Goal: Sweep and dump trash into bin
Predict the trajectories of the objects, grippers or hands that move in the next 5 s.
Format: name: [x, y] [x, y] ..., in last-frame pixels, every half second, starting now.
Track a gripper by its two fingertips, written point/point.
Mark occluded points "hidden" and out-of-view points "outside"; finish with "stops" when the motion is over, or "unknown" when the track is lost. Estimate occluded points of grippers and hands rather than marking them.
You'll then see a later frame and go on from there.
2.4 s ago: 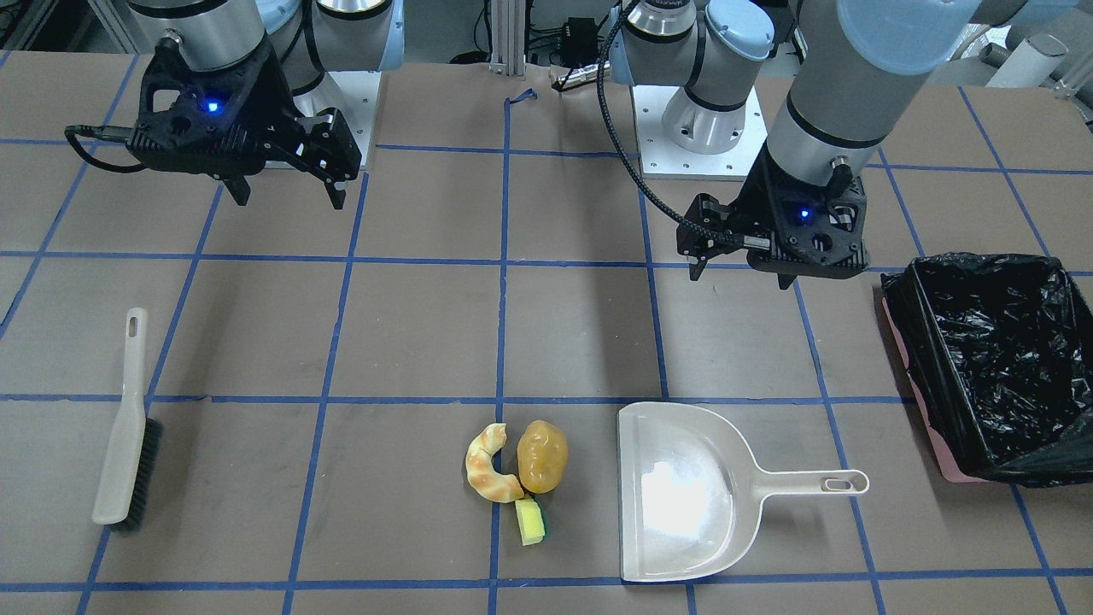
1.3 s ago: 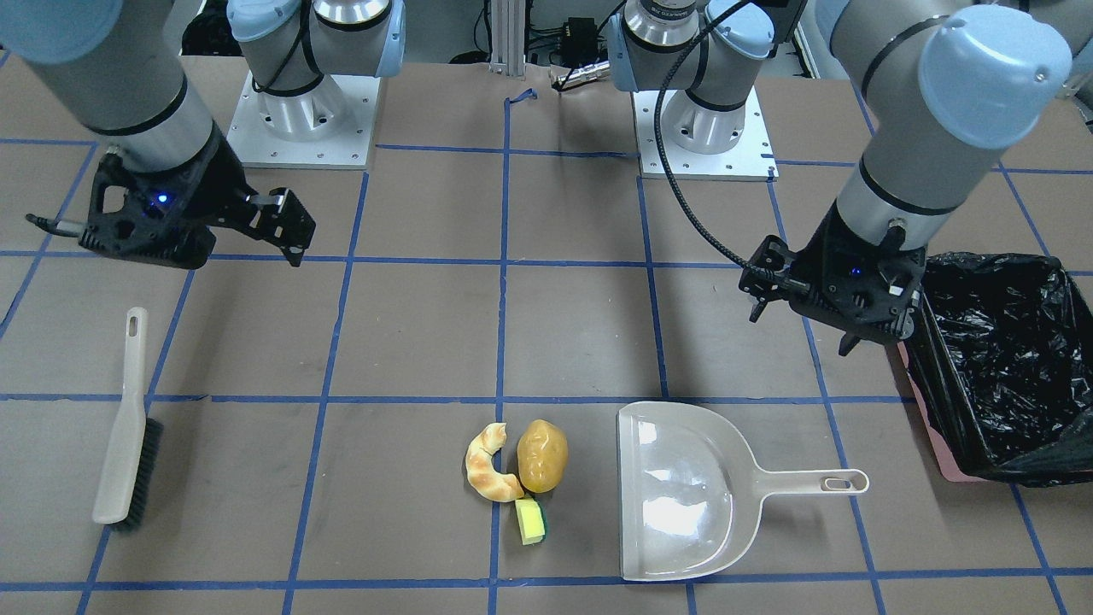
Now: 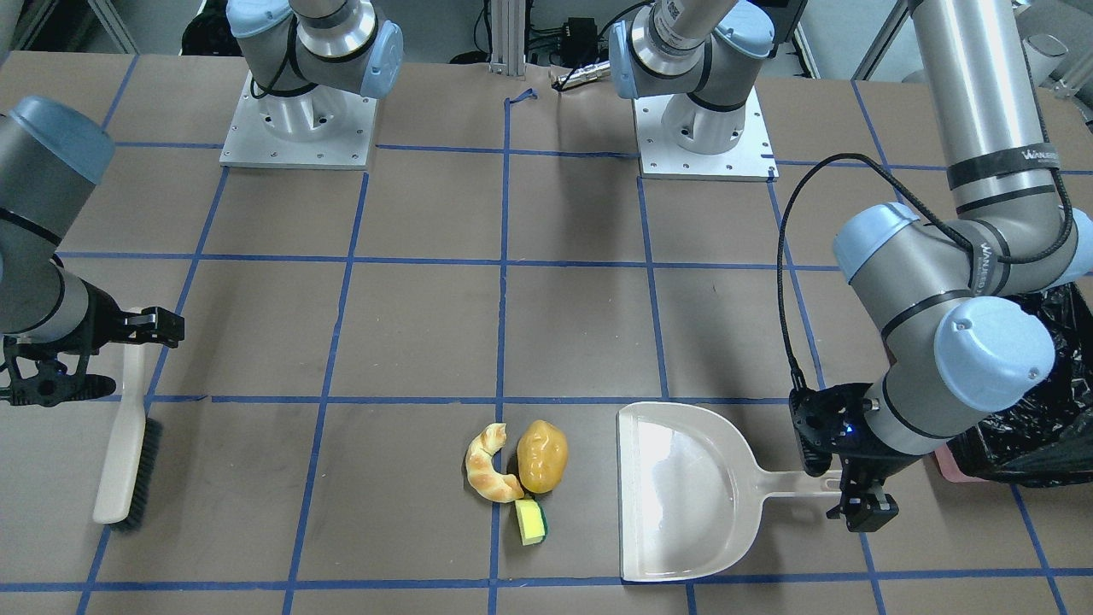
white hand brush: [128, 434] [128, 434] [128, 434] [127, 433] [124, 428] [121, 423] [152, 418] [226, 411] [301, 405] [366, 415] [411, 416]
robot's left gripper: [829, 513]/[812, 443] [822, 514]/[806, 445] [818, 517]/[800, 449] [815, 516]/[798, 450] [808, 506]/[797, 462] [803, 490]/[800, 477] stops
robot's right gripper: [178, 343]/[104, 349] [172, 337]/[105, 345] [178, 335]/[116, 341] [170, 337]/[130, 341] [157, 340]/[138, 342] [151, 333]/[131, 334] [158, 310]/[136, 310] [226, 300]/[204, 298] [333, 313]/[313, 310] [397, 326]/[378, 323] [433, 323]/[416, 320]

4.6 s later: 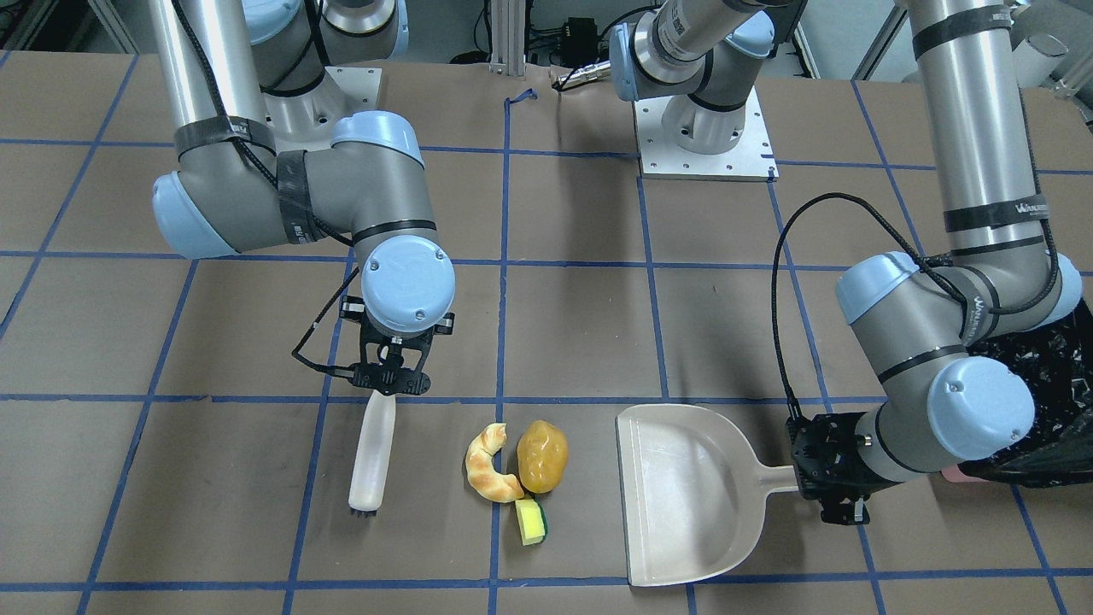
white hand brush: [377, 417] [419, 415] [437, 417] [453, 418] [469, 420] [488, 419] [508, 418] [526, 418] [544, 423] [560, 426] [577, 428]
croissant: [488, 466] [488, 466] [491, 466] [494, 466] [497, 466] [512, 469] [531, 473] [549, 476] [567, 481] [585, 482] [603, 483]
yellow-brown potato: [541, 456] [541, 456] [541, 456] [541, 456] [541, 456] [566, 465] [595, 475] [614, 481] [612, 479] [625, 477] [641, 476]
yellow-green sponge: [529, 521] [529, 521] [530, 522] [530, 522] [531, 523] [536, 528] [541, 534] [546, 538] [548, 536] [553, 540] [559, 544]
robot's right gripper: [404, 326]/[386, 323] [441, 324]/[423, 321] [454, 324]/[436, 321] [462, 327]/[445, 324] [492, 336]/[476, 332] [520, 336]/[504, 331] [539, 336]/[522, 331] [554, 342]/[538, 337] [568, 348]/[552, 343] [576, 347]/[559, 343] [589, 349]/[573, 346]

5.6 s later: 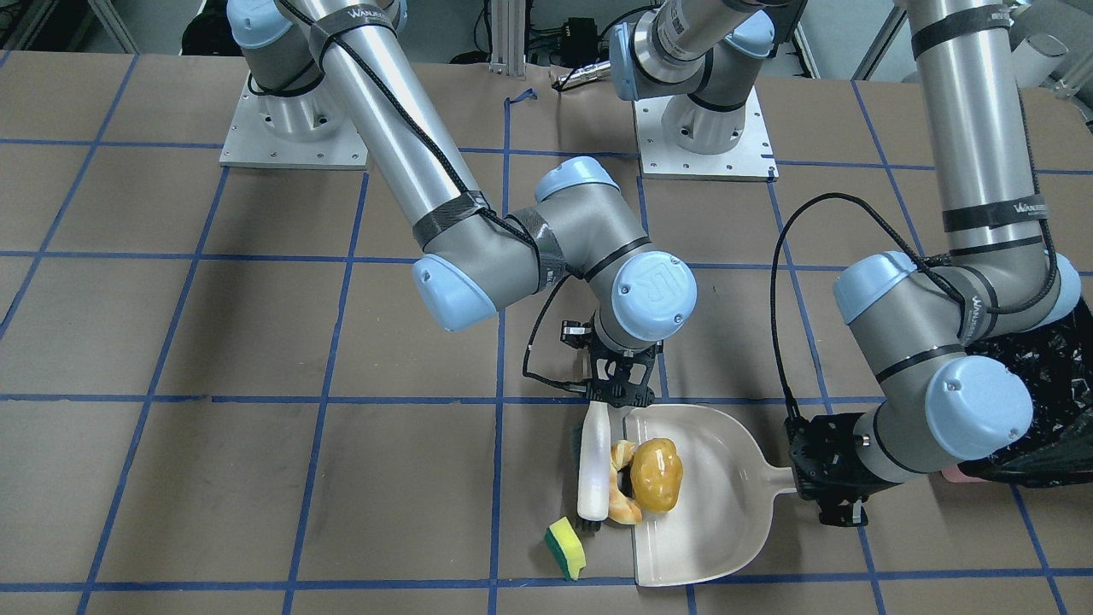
white hand brush: [596, 430] [613, 430] [628, 427] [643, 423] [658, 419] [671, 414] [683, 409] [656, 422] [602, 448] [547, 473] [518, 496]
croissant: [623, 483] [639, 483] [654, 484] [668, 485] [682, 486] [691, 486] [695, 486] [685, 483] [665, 479] [645, 475] [635, 473]
yellow-brown potato: [658, 475] [672, 474] [687, 475] [705, 480] [723, 485] [733, 488] stops
robot's left gripper: [801, 489]/[799, 483] [800, 489]/[799, 483] [799, 489]/[797, 483] [792, 489]/[791, 483] [784, 489]/[782, 483] [776, 491]/[774, 485] [771, 492]/[769, 486] stops
robot's right gripper: [607, 350]/[591, 347] [623, 350]/[606, 349] [639, 343]/[622, 341] [657, 338]/[640, 336] [673, 336]/[656, 335] [688, 331]/[670, 330] [703, 322]/[685, 321] [701, 322]/[682, 320] [644, 336]/[626, 334] [574, 362]/[556, 359] [512, 397]/[494, 396]

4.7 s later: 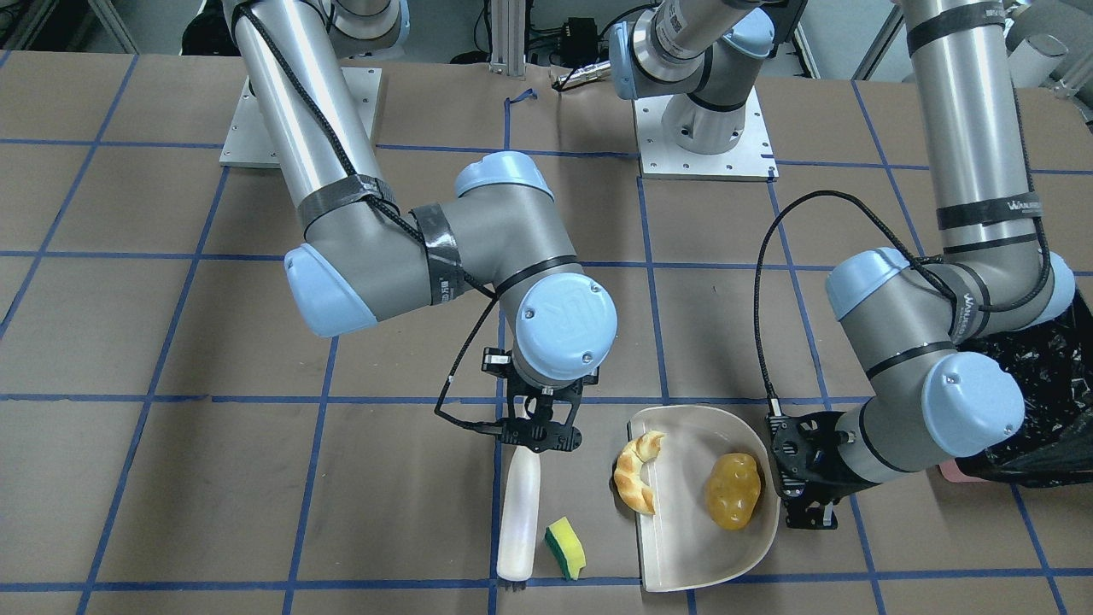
white hand brush: [523, 485] [514, 506] [505, 526] [512, 526] [534, 504] [558, 485] [584, 471] [613, 462] [636, 454] [640, 452] [644, 450]
croissant: [635, 473] [635, 473] [634, 472] [633, 472] [632, 472] [632, 472] [639, 471] [655, 470] [669, 469] [675, 465] [681, 461]
yellow-green sponge: [565, 548] [565, 548] [565, 548] [567, 548] [570, 547] [589, 535] [615, 525] [646, 521] [672, 518] stops
robot's right gripper: [544, 378]/[525, 375] [495, 411]/[476, 411] [490, 424]/[472, 425] [510, 408]/[492, 409] [536, 395]/[518, 395] [563, 379]/[545, 379] [588, 370]/[571, 370] [619, 366]/[602, 366] [646, 364]/[629, 363] [664, 360]/[646, 359] [665, 354]/[647, 353]

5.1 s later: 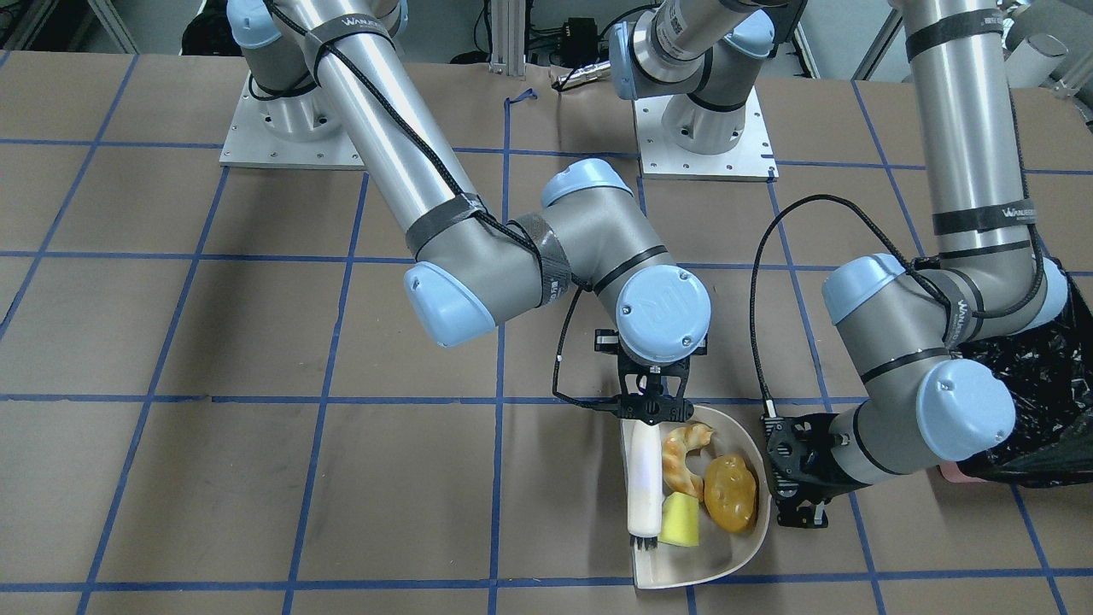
white hand brush: [646, 449] [630, 446] [511, 442] [379, 439] [246, 435] [184, 437] [135, 441] [118, 446] [121, 451] [127, 452] [130, 452]
white dustpan: [710, 495] [707, 495] [729, 494] [754, 492] [780, 491] [870, 452] [975, 405] [1033, 364] [1060, 327] [1079, 321] [1089, 318]
croissant: [683, 460] [680, 460] [700, 458] [722, 455] [744, 453] [832, 415] [933, 369] [997, 330] [1037, 298] [1054, 292] [1055, 293]
yellow-brown potato: [729, 492] [728, 492] [751, 489] [778, 486] [805, 482] [899, 440] [1007, 389] [1066, 347] [1091, 312] hidden hidden
yellow-green sponge: [680, 519] [663, 515] [685, 515] [712, 515] [738, 516] [839, 479] [955, 435] [1020, 393] [1053, 353] [1065, 344] [1048, 342]
robot's left gripper: [757, 490]/[756, 484] [754, 490]/[753, 484] [751, 490]/[750, 484] [759, 487]/[757, 481] [815, 476]/[812, 470] [923, 437]/[920, 430] [1023, 384]/[1019, 378] [1084, 333]/[1079, 328] outside outside outside
robot's right gripper: [655, 351]/[637, 350] [628, 346]/[610, 346] [544, 353]/[525, 350] [414, 337]/[395, 334] [288, 326]/[267, 324] [181, 319]/[160, 319] [157, 334]/[136, 334] [150, 349]/[130, 349] [159, 352]/[139, 351] [164, 355]/[131, 355] [167, 365]/[112, 366]

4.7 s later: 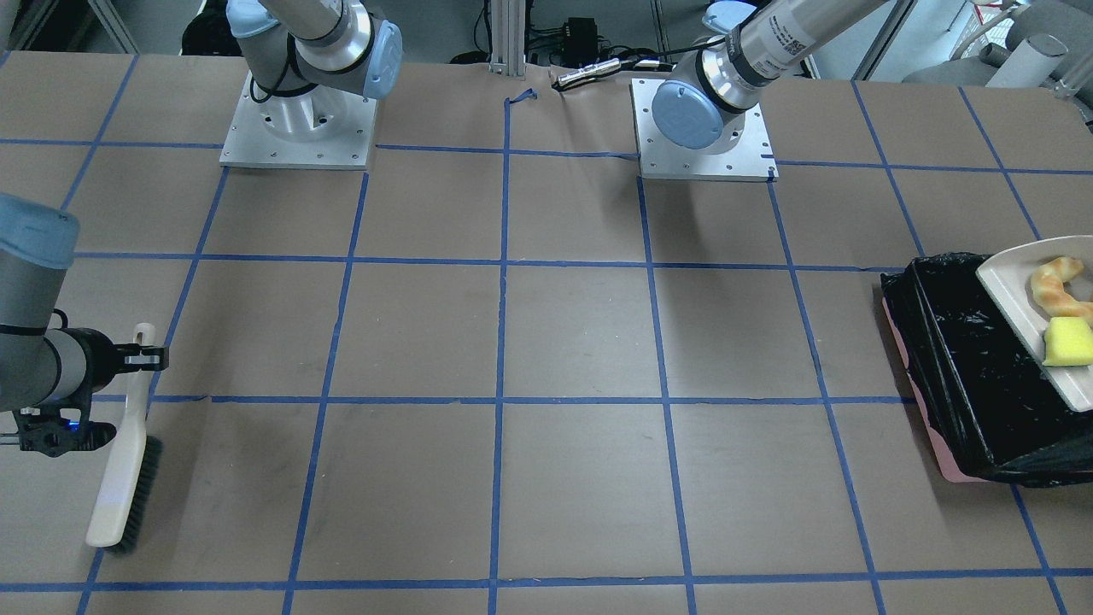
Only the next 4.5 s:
white dustpan: [1088, 319] [1090, 317] [1091, 314] [1091, 311] [1091, 316] [1073, 334] [1036, 364] [952, 401] [837, 444] [733, 482]
croissant: [1061, 290] [1050, 295] [1039, 299] [1029, 304] [984, 335] hidden hidden hidden hidden hidden
yellow-green sponge: [1069, 342] [1030, 343] [991, 344] [952, 345] hidden hidden hidden hidden hidden hidden
robot's left gripper: outside outside outside outside outside outside outside [1024, 400]/[1020, 394] [870, 461]/[867, 455] [784, 479]/[783, 473]
robot's right gripper: [164, 362]/[121, 362] [166, 365]/[110, 366] [147, 353]/[72, 352] [131, 283]/[44, 280] [236, 252]/[149, 247] [316, 222]/[231, 211] [322, 196]/[234, 192] [312, 190]/[221, 191] [290, 193]/[195, 189] [291, 198]/[196, 194]

